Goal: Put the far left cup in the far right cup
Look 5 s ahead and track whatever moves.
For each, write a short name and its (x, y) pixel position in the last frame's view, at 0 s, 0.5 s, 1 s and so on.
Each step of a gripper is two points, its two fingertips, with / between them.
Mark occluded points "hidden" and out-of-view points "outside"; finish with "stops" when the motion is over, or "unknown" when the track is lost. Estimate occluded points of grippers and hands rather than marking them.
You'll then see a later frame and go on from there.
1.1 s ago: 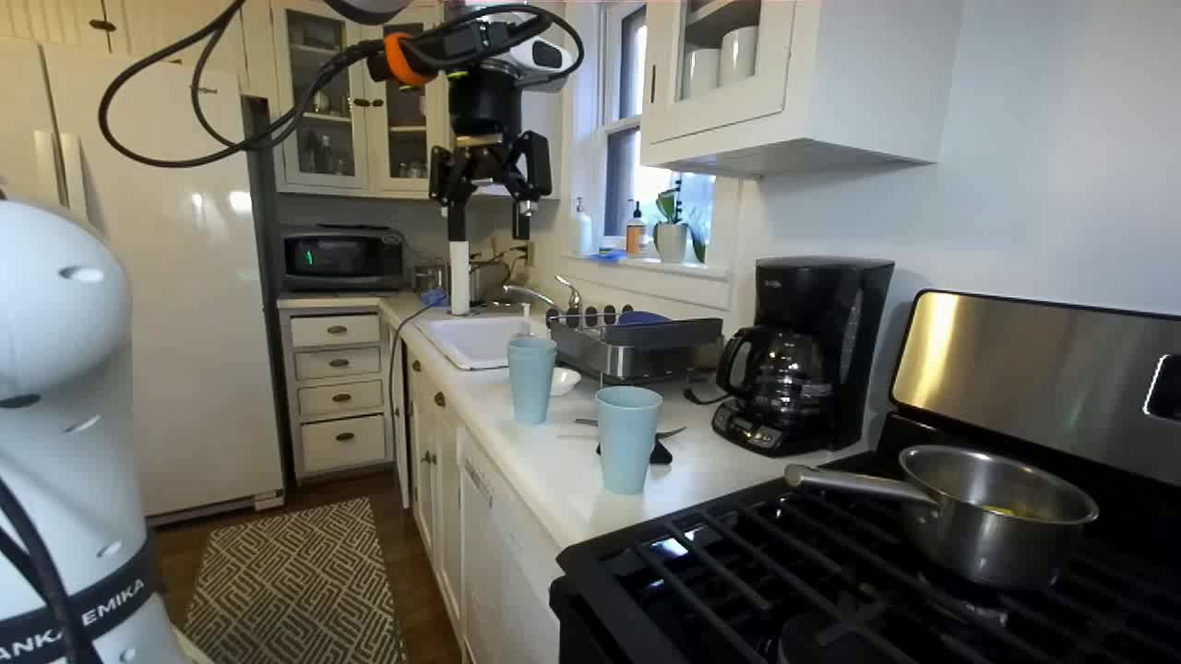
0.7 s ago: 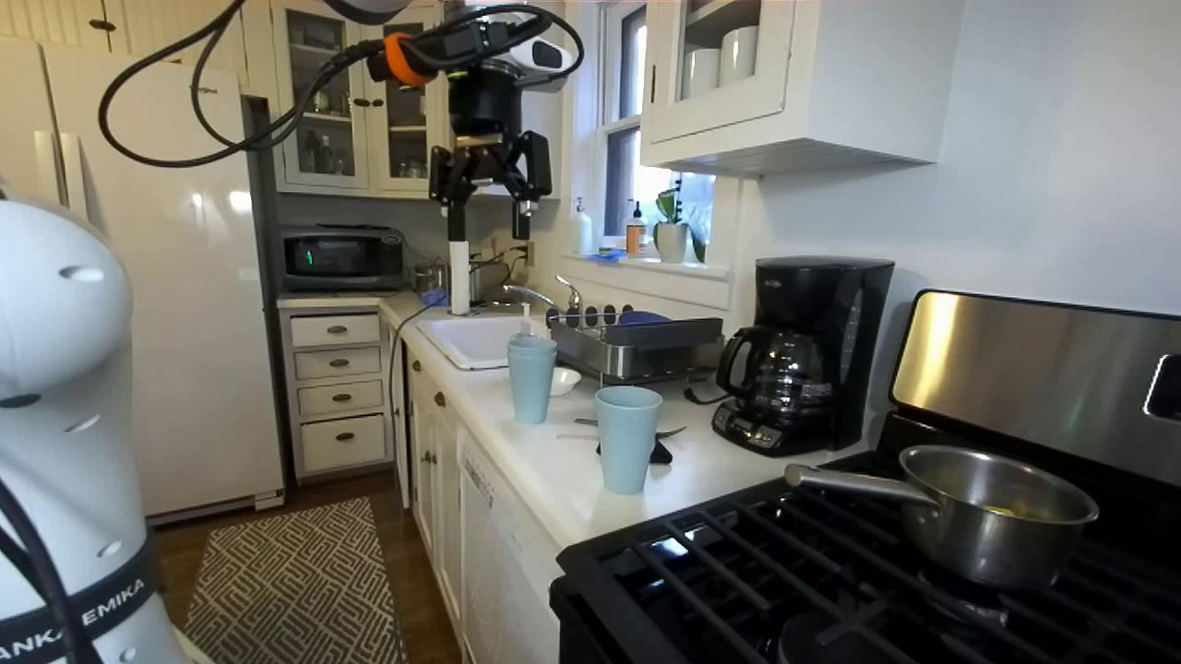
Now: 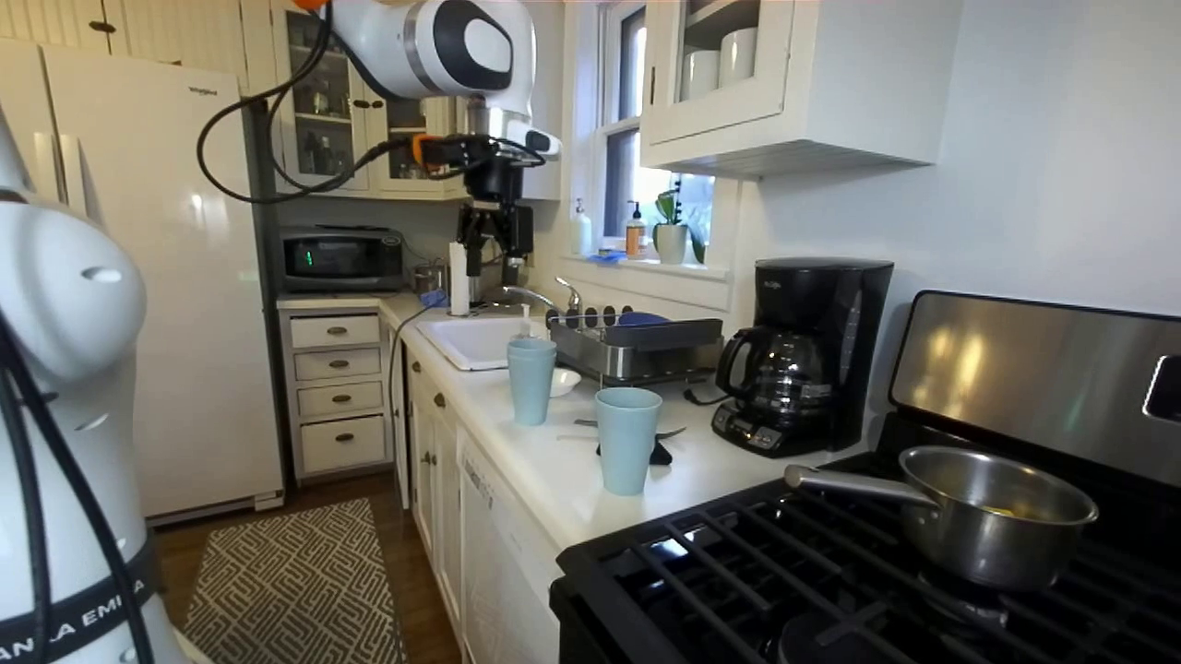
light blue cup: (531, 380) (531, 380) (531, 380) (532, 376) (534, 357) (536, 337) (555, 295) (594, 296) (616, 336) (627, 340) (628, 363)
gripper: (512, 283)/(479, 276) (540, 314)/(519, 300) (540, 343)/(526, 326) (534, 364)/(527, 351) (534, 368)/(534, 365) (534, 341)/(533, 340) (557, 273)/(558, 272) (585, 270)/(587, 269) (601, 307)/(604, 306) (610, 316)/(613, 314) (612, 333)/(615, 332)

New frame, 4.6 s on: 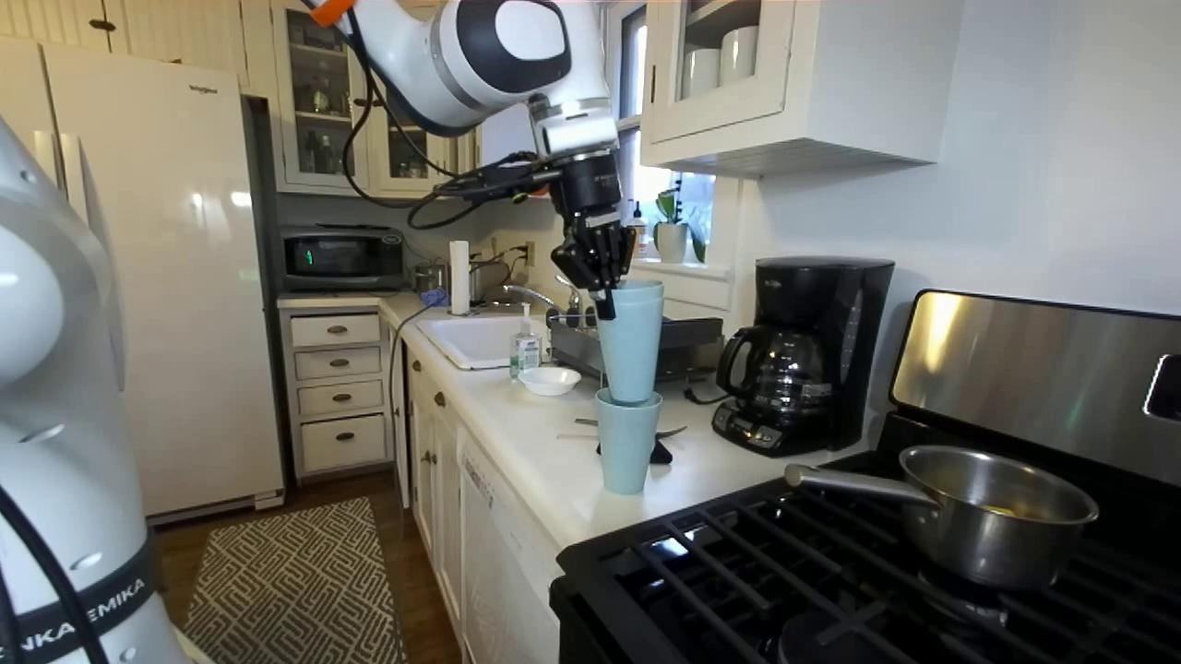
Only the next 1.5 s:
light blue cup: (629, 341) (628, 368) (627, 395) (626, 417)
gripper: (612, 318)/(614, 316) (611, 338)/(615, 335) (602, 311)/(621, 297) (552, 247)/(563, 237)

